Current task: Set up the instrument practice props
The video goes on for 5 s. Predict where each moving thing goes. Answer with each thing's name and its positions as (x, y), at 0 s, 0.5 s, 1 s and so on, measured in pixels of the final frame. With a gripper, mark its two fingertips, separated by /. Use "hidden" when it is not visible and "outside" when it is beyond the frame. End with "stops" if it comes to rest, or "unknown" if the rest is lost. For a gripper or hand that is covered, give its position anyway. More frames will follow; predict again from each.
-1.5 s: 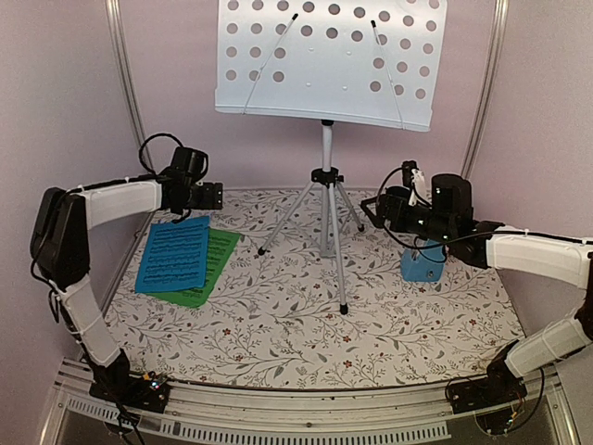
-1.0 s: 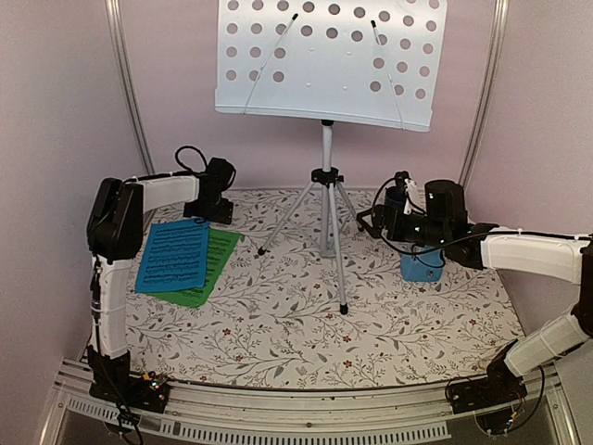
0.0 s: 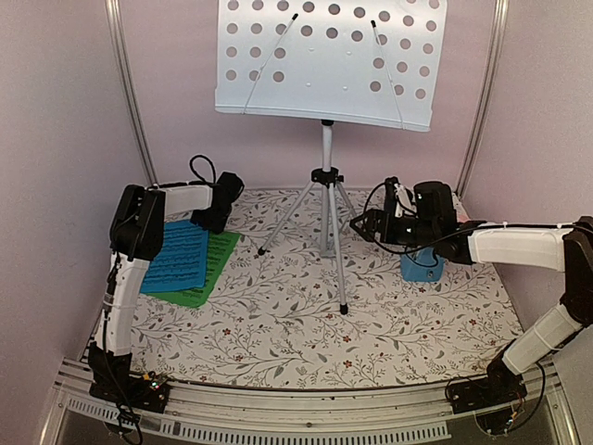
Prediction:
blue sheet music: (174, 256) (179, 266) (185, 276) (193, 287) (203, 297) (214, 304) (230, 307) (257, 304) (248, 309) (241, 311) (241, 311)
robot's left gripper: (194, 220)/(207, 226) (194, 224)/(194, 224) (188, 195)/(188, 195) (206, 224)/(206, 224) (203, 233)/(203, 233) (242, 241)/(242, 241) (254, 241)/(254, 241) (287, 241)/(288, 240) (303, 246)/(305, 245) (228, 269)/(245, 256) (185, 298)/(200, 282)
robot's right gripper: (352, 223)/(376, 227) (353, 218)/(376, 222) (357, 223)/(376, 223) (308, 248)/(332, 245) (258, 270)/(287, 265) (255, 276)/(284, 274) (274, 289)/(304, 287) (292, 300)/(318, 295) (289, 298)/(313, 296) (284, 308)/(308, 307) (268, 319)/(289, 313)

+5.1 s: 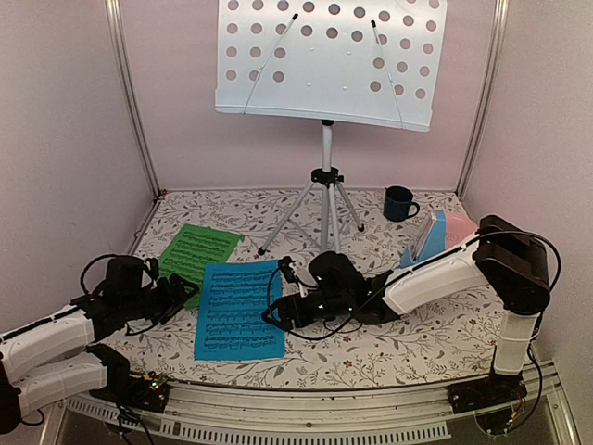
blue sheet music: (241, 311) (240, 308) (239, 306) (238, 306) (239, 304) (237, 287) (232, 266) (256, 255) (273, 233) (293, 220) (318, 183)
robot's left gripper: (183, 304)/(198, 288) (195, 310)/(207, 296) (207, 299)/(215, 287) (199, 306)/(210, 293) (209, 297)/(213, 293) (217, 270)/(217, 270) (228, 263)/(228, 263) (226, 255)/(226, 255) (222, 245)/(222, 245) (230, 232)/(230, 232) (224, 189)/(234, 201)
robot's right gripper: (264, 317)/(283, 311) (269, 317)/(283, 311) (268, 315)/(280, 309) (268, 315)/(280, 309) (269, 317)/(281, 310) (278, 305)/(299, 294) (313, 292)/(327, 277) (338, 299)/(340, 280) (324, 268)/(318, 255) (331, 239)/(329, 237) (346, 193)/(346, 193)

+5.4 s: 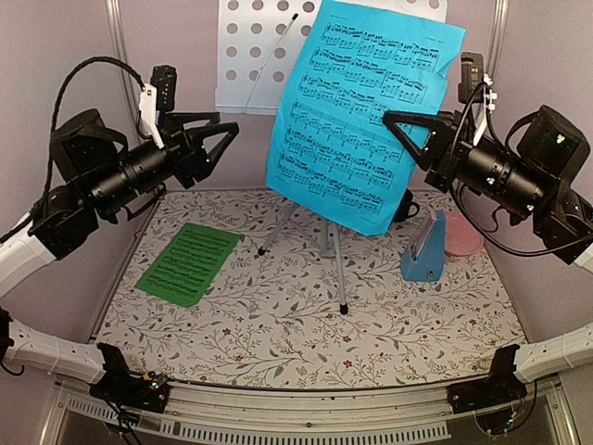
blue sheet music: (357, 114) (362, 66) (365, 53) (363, 46) (356, 47) (339, 44) (308, 41) (294, 37) (286, 36) (281, 41) (281, 41)
robot's left gripper: (220, 118)/(237, 128) (243, 50)/(265, 56) (265, 47)/(278, 52) (269, 46)/(278, 50) (274, 50)/(275, 50) (279, 49)/(280, 49) (285, 50)/(286, 51) stops
robot's right gripper: (385, 115)/(385, 115) (386, 65)/(386, 65) (400, 47)/(400, 47) (401, 40)/(401, 40) (395, 37)/(395, 37) (372, 30)/(372, 30) (340, 27)/(340, 27) (326, 24)/(326, 24) (319, 22)/(319, 22) (312, 26)/(319, 21) (308, 32)/(324, 22)

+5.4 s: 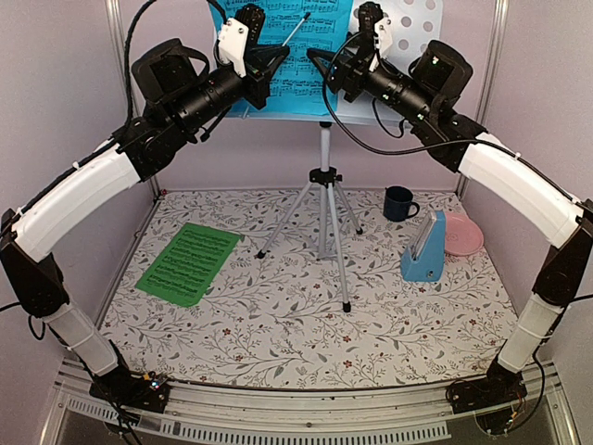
robot's left gripper: (286, 50)/(287, 50) (285, 50)/(286, 50) (285, 50)/(286, 50) (282, 49)/(289, 54) (266, 50)/(289, 64) (198, 83)/(226, 88) (183, 170)/(205, 166) (185, 228)/(204, 222) (187, 280)/(202, 275) (191, 295)/(204, 292) (191, 303)/(204, 303)
robot's right gripper: (310, 52)/(329, 39) (309, 62)/(327, 50) (302, 64)/(320, 52) (301, 62)/(325, 48) (314, 54)/(345, 43) (335, 54)/(371, 41) (324, 59)/(353, 41) (320, 84)/(341, 59) (320, 150)/(337, 121) (326, 161)/(341, 135) (330, 163)/(345, 137)

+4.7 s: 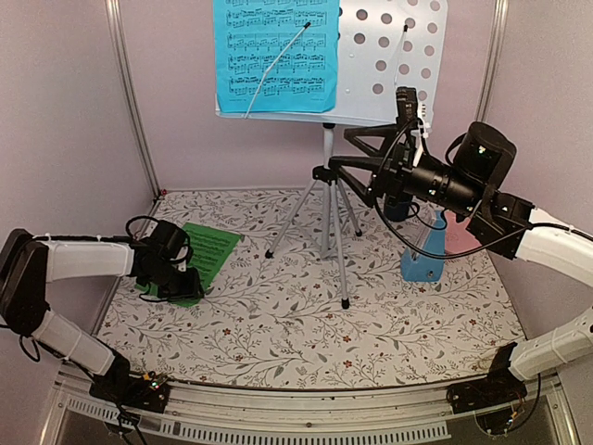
green sheet music: (188, 264) (188, 263) (194, 269) (194, 269) (194, 270) (214, 290) (245, 324) (273, 343) (285, 348) (304, 328) (313, 270)
robot's left gripper: (192, 297)/(204, 295) (192, 304)/(206, 305) (215, 297)/(227, 296) (213, 297)/(220, 299) (220, 308)/(221, 308) (243, 298)/(243, 298) (281, 336)/(281, 336) (312, 364)/(312, 364) (321, 373)/(321, 373) (296, 344)/(305, 364) (236, 275)/(247, 294)
robot's right gripper: (330, 162)/(345, 135) (330, 163)/(345, 137) (330, 163)/(345, 137) (330, 164)/(346, 138) (330, 164)/(346, 138) (326, 211)/(340, 203) (328, 274)/(344, 287) (305, 318)/(326, 332) (295, 326)/(309, 333) (306, 315)/(306, 315) (335, 268)/(335, 268)

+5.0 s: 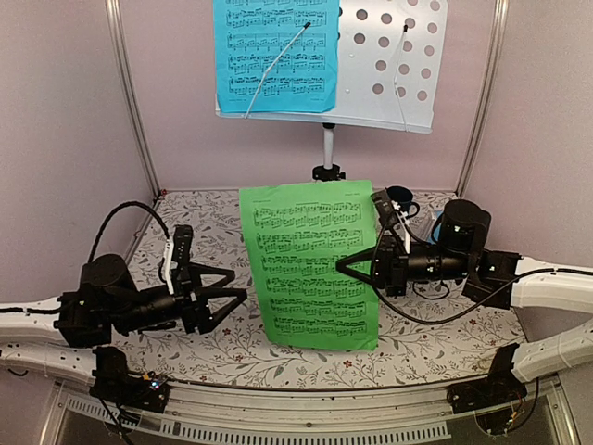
green sheet music: (314, 265) (322, 251) (328, 236) (332, 178) (319, 111) (308, 76) (312, 82) (315, 78) (324, 59) (327, 57) (330, 65)
robot's left gripper: (235, 275)/(247, 293) (253, 287)/(268, 308) (288, 267)/(293, 283) (295, 182)/(295, 182) (281, 76)/(281, 76) (279, 43)/(279, 43) (287, 46)/(287, 46) (292, 49)/(292, 49) (300, 39)/(300, 39) (303, 33)/(303, 33) (304, 37)/(304, 37)
robot's right gripper: (337, 267)/(337, 267) (351, 260)/(351, 260) (362, 255)/(362, 254) (378, 198)/(383, 182) (397, 98)/(414, 101) (402, 72)/(417, 78) (394, 87)/(400, 88) (371, 72)/(376, 71) (368, 15)/(384, 17) (378, 2)/(402, 8) (397, 40)/(418, 50)

